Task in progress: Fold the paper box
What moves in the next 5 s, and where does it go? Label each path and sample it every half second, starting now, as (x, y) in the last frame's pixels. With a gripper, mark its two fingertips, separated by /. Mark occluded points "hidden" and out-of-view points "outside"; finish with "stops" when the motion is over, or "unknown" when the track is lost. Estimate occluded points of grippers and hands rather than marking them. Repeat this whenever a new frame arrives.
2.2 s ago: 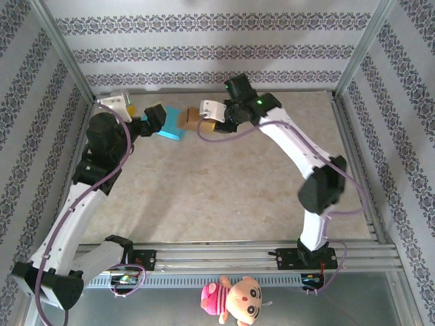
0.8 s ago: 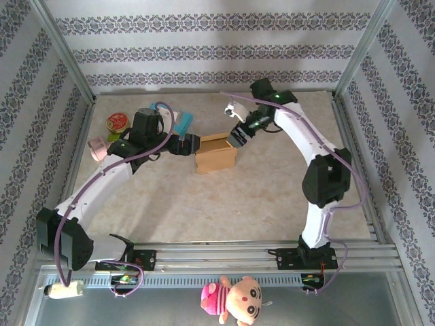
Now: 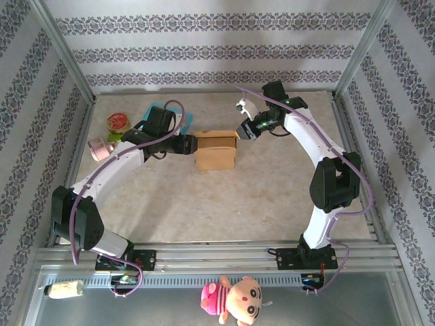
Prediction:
robot's left gripper: (182, 144)/(196, 145) (186, 142)/(193, 143) (190, 141)/(191, 142) (192, 141)/(193, 142) (193, 141)/(194, 141) (193, 141)/(194, 141) (194, 141)/(194, 141) (197, 140)/(197, 139) (197, 141)/(198, 141) (196, 145)/(197, 145) (194, 150)/(196, 149)

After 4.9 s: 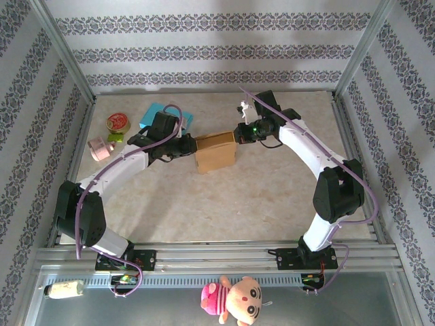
brown cardboard box: (215, 152) (213, 154) (211, 155) (212, 155) (212, 156) (213, 156) (213, 157) (214, 160) (218, 177) (221, 187) (226, 165)
robot's left gripper: (195, 148)/(196, 148) (190, 150)/(198, 148) (180, 145)/(192, 143) (191, 140)/(197, 138) (191, 146)/(195, 145) (184, 146)/(198, 141) (190, 153)/(196, 151) (188, 152)/(199, 148) (195, 166)/(204, 164) (194, 183)/(211, 180) (208, 177)/(217, 175)
robot's right gripper: (234, 139)/(235, 139) (230, 141)/(232, 141) (228, 133)/(236, 133) (228, 132)/(231, 132) (228, 141)/(231, 141) (230, 136)/(237, 135) (232, 144)/(237, 144) (227, 142)/(236, 141) (235, 162)/(240, 161) (236, 176)/(252, 177) (235, 178)/(245, 180)

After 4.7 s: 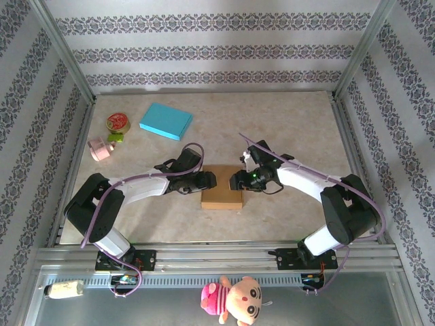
brown cardboard box: (222, 187) (228, 151) (228, 122) (227, 117) stops
robot's left gripper: (203, 187)/(214, 184) (212, 152)/(221, 149) (209, 118)/(219, 114) (209, 117)/(221, 113) (200, 106)/(216, 101) (162, 130)/(186, 129) (132, 153)/(158, 153) (116, 167)/(142, 165) (124, 158)/(147, 157) (129, 153)/(151, 153) (130, 153)/(152, 153)
robot's right gripper: (232, 187)/(243, 188) (238, 153)/(248, 156) (236, 116)/(245, 120) (232, 102)/(247, 108) (238, 95)/(257, 100) (269, 123)/(293, 125) (279, 152)/(302, 152) (278, 150)/(300, 149) (280, 147)/(303, 147) stops

